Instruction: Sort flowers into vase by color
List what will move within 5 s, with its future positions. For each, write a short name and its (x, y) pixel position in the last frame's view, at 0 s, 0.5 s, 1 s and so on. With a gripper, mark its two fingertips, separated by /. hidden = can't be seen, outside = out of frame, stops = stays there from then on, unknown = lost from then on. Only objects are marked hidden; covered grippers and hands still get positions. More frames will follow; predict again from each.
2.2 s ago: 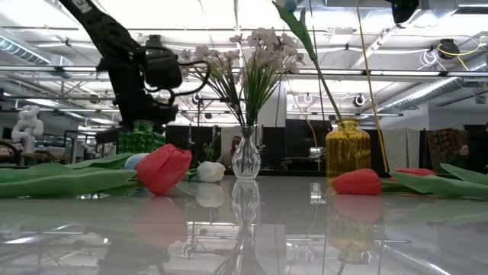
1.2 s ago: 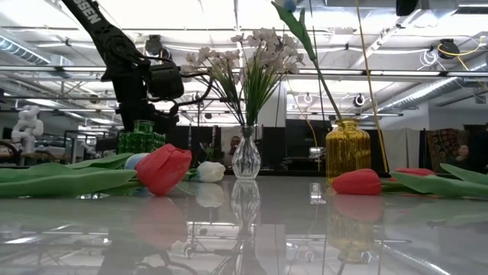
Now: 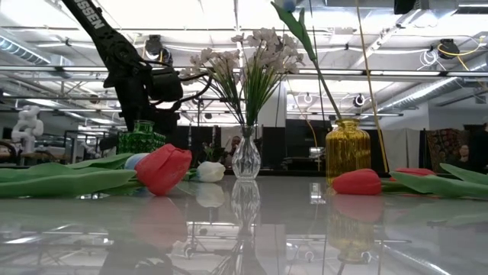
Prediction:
blue and white tulip: (162, 173) (162, 173) (162, 173) (162, 173) (162, 173) (162, 173) (162, 173) (162, 173) (165, 171) (168, 169) (171, 164)
robot's left gripper: (159, 178)/(143, 183) (156, 179)/(141, 184) (157, 181)/(141, 185) (159, 183)/(143, 187) (159, 183)/(142, 187) (159, 183)/(142, 187) (159, 183)/(142, 187) (151, 185)/(141, 187) (143, 187)/(143, 187) (141, 172)/(141, 172) (137, 167)/(137, 167)

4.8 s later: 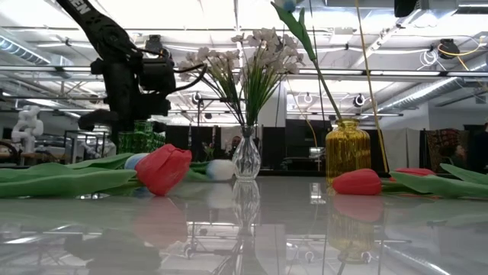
blue and white tulip: (169, 168) (174, 158) (170, 158) (160, 165) (151, 173) stops
robot's left gripper: (136, 168)/(136, 168) (142, 158)/(142, 158) (141, 120)/(141, 120) (140, 89)/(140, 89) (129, 124)/(128, 124) (125, 136)/(114, 134) (134, 145)/(126, 144) (127, 149)/(125, 147) (88, 173)/(91, 174) (101, 177)/(100, 180) (99, 186)/(98, 187)
robot's right gripper: outside outside outside outside outside outside outside outside outside/(353, 5) (338, 12)/(340, 17) (335, 0)/(338, 4)

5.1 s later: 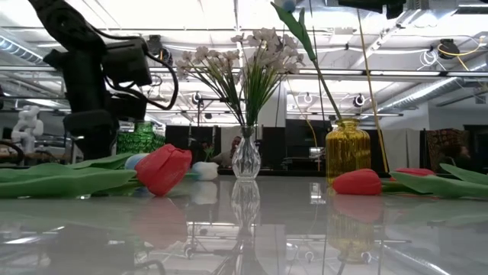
blue and white tulip: (152, 172) (150, 169) (152, 154) (145, 115) (136, 71) (110, 28) (129, 16) (178, 16) (196, 17) (201, 16) (211, 11)
robot's left gripper: (101, 186)/(100, 186) (112, 176)/(112, 176) (119, 161)/(119, 161) (122, 131)/(122, 131) (104, 105)/(104, 105) (107, 38)/(107, 38) outside outside outside outside outside
robot's right gripper: outside/(338, 3) outside/(338, 3) outside/(337, 2) outside/(335, 2) outside/(335, 1) outside outside outside outside outside outside

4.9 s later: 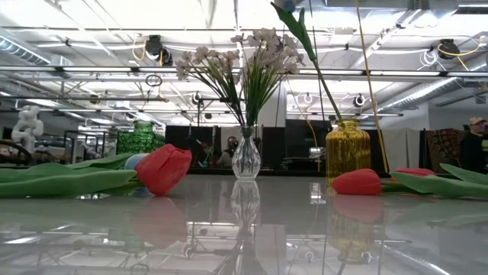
blue and white tulip: (211, 11) hidden (360, 14) (353, 21) (354, 26) (354, 34) (349, 44) (343, 54) (344, 65) (346, 76) (343, 81)
robot's left gripper: outside outside outside (198, 6)/outside (190, 16)/outside (186, 17)/outside (184, 26)/(173, 2) (190, 31)/(180, 9) (191, 33)/(181, 12) (169, 60)/(158, 41) (76, 46)/(34, 3)
robot's right gripper: outside outside outside outside outside outside (342, 16)/(343, 17) (335, 33)/(336, 33) (333, 43)/(336, 47) (345, 72)/(353, 82) (378, 50)/(381, 67)

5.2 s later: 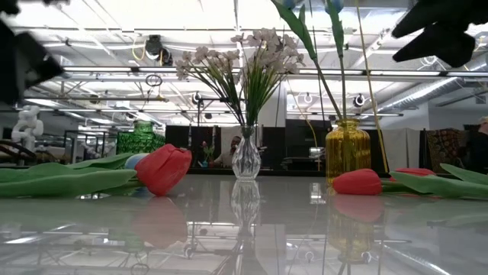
blue and white tulip: (93, 168) (93, 168) (95, 157) (103, 95) (103, 127) (103, 153) (102, 156) (101, 160) (107, 127) (103, 169) (103, 168)
red tulip: (96, 177) (96, 177) (98, 166) (108, 101) (104, 146) (101, 182) (100, 178) (99, 174) (107, 164) (106, 177) (105, 177)
robot's left gripper: (16, 100)/outside outside outside outside (12, 92)/(8, 90) outside outside outside outside outside outside
robot's right gripper: (393, 38)/(393, 59) (418, 14)/(413, 43) (421, 12)/(415, 45) (417, 11)/(411, 44) outside/(403, 15) outside/(402, 19) outside/(403, 19) outside/(402, 25) outside/(401, 27) (401, 17)/(394, 50) (397, 20)/(392, 52)

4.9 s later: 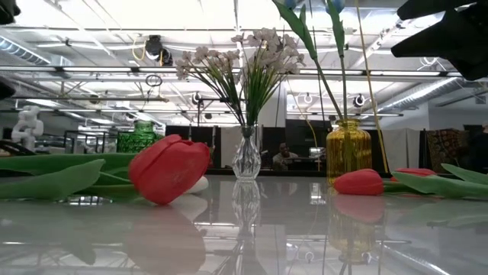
blue and white tulip: (103, 169) (103, 167) (112, 115) hidden hidden hidden hidden hidden (128, 16) hidden (350, 50)
robot's left gripper: outside outside outside outside outside outside outside outside outside outside (87, 73)/(42, 34)
robot's right gripper: (398, 19)/(392, 52) (381, 30)/(379, 58) (376, 34)/(375, 61) outside/(360, 33) outside outside outside outside outside outside outside

